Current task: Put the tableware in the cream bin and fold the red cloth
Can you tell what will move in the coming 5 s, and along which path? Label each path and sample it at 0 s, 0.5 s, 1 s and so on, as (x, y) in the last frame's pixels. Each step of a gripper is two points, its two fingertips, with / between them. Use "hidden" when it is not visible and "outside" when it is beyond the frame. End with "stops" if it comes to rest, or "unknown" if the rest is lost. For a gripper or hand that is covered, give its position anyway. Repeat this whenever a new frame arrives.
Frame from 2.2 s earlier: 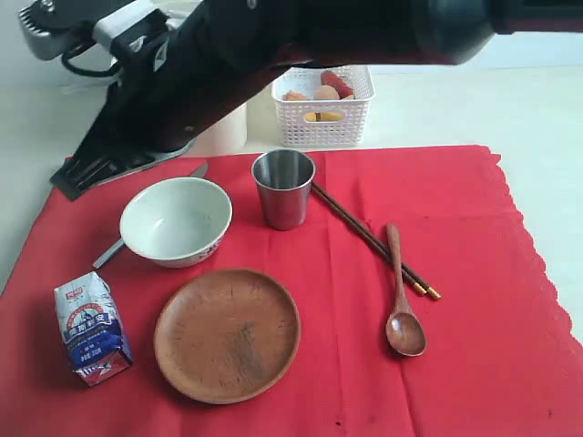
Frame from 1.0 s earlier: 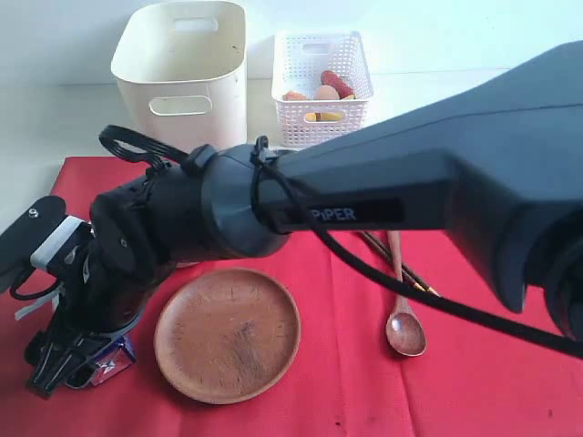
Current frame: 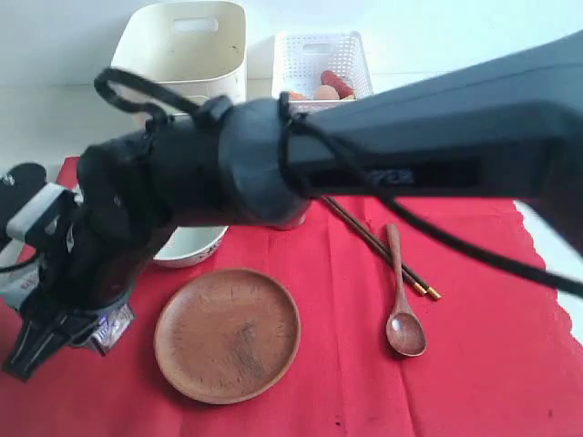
blue and white milk carton: (66, 302) (170, 89) (332, 20) (348, 50) (344, 65) (341, 80) (337, 83) (337, 84) (337, 84) hidden hidden
robot's right gripper: (52, 348)/(86, 303) (157, 100)/(194, 75) (309, 9)/outside (327, 59)/(359, 56) (328, 55)/(361, 52) (323, 63)/(366, 60) (325, 34)/(376, 20) (354, 23)/(387, 13) (366, 71)/(366, 71) (293, 155)/(318, 143) (287, 181)/(317, 167)

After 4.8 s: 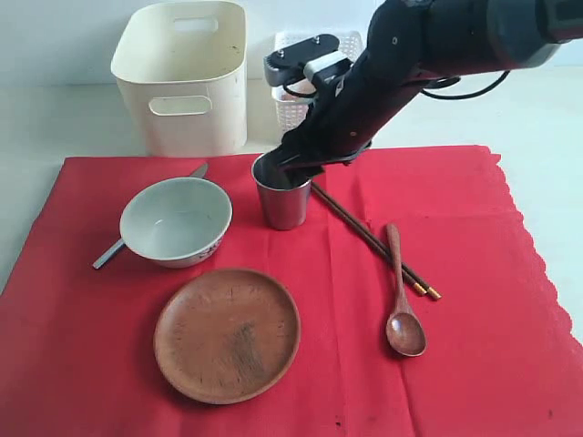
steel cup: (283, 188) (281, 194) (271, 155) (226, 66) (193, 38) (197, 57) (197, 86) (207, 80) stops
robot's right gripper: (287, 175)/(321, 159) (298, 172)/(301, 170) (289, 132)/(291, 131) (250, 46)/(253, 46) (215, 20)/(218, 20) (211, 42)/(230, 41) (194, 47)/(225, 33) (231, 8)/outside (238, 86)/(268, 68) (193, 189)/(223, 173) (207, 220)/(234, 202)

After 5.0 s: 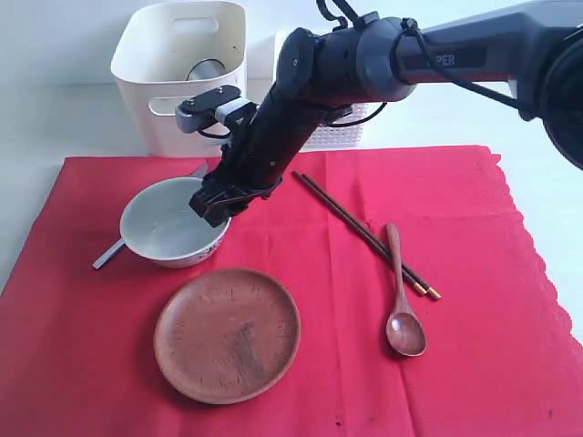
steel cup: (207, 80) (207, 80) (207, 80) (207, 80) (207, 80) (209, 77) (213, 70) stops
white bowl: (176, 222) (179, 235) (151, 171) (153, 53) (168, 42) (178, 93) (182, 102) hidden hidden hidden hidden
robot's right gripper: (207, 220)/(234, 202) (212, 213)/(216, 211) (189, 149)/(193, 147) (176, 3)/(181, 2) (204, 18)/(208, 17) (191, 30)/(220, 25) (160, 25)/(194, 19) (160, 31)/(194, 19) (287, 124)/(317, 105) (362, 213)/(395, 199) (376, 260)/(408, 247)

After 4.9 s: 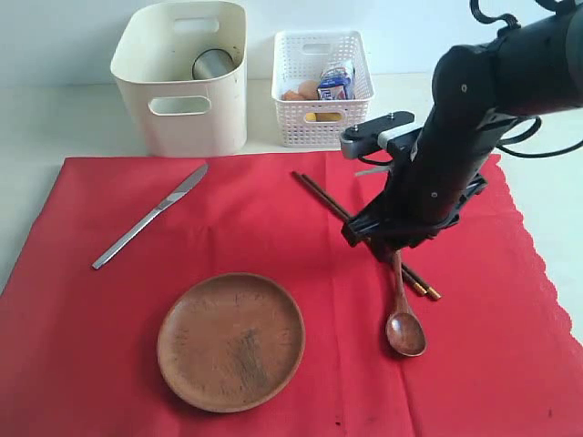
wooden spoon: (402, 300) (402, 300) (413, 298) (419, 293) (423, 288) (379, 193) (281, 110) (232, 53) (214, 27) (208, 35) (204, 55)
robot's right gripper: (374, 257)/(407, 243) (378, 268)/(410, 254) (392, 256)/(392, 256) (385, 259)/(400, 254) (388, 259)/(397, 256) (360, 156)/(370, 153) (256, 60)/(265, 61) outside outside outside outside/(209, 2)

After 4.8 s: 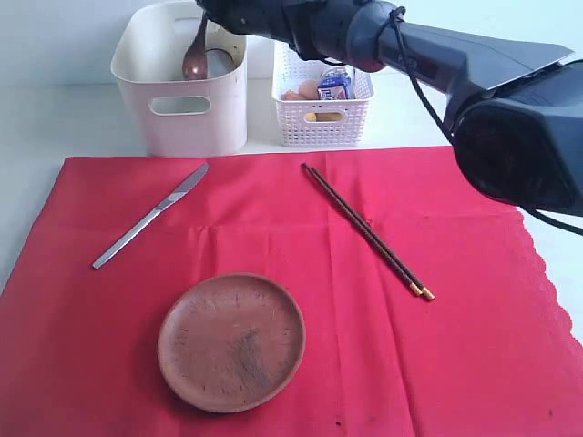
wooden spoon: (200, 44) (211, 72) (215, 84) stops
robot's right gripper: outside (179, 3)/(210, 9) (186, 26)/(216, 18) (254, 24)/(255, 24) (293, 67)/(293, 67) (342, 146)/(342, 146) (384, 196)/(384, 196) (370, 232)/(392, 223) (363, 248)/(388, 237) (364, 247)/(382, 238) (368, 245)/(382, 239)

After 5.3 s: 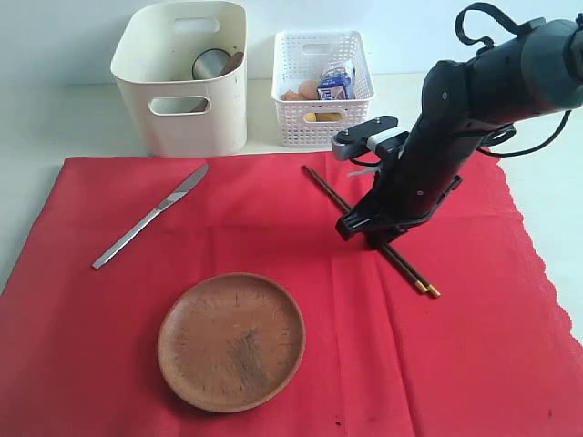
pair of dark gold-tipped chopsticks: (370, 231) (369, 234) (369, 234) (369, 235) (370, 235) (367, 236) (364, 239) (366, 241) (368, 241) (369, 243) (362, 187)
robot's right gripper: (372, 245)/(381, 240) (381, 216)/(381, 215) (363, 245)/(392, 226) (371, 249)/(381, 243) (372, 214)/(372, 214) (351, 261)/(387, 241) (369, 243)/(373, 241) (370, 246)/(375, 244) (366, 261)/(381, 253) (370, 260)/(380, 254) (365, 206)/(376, 199)

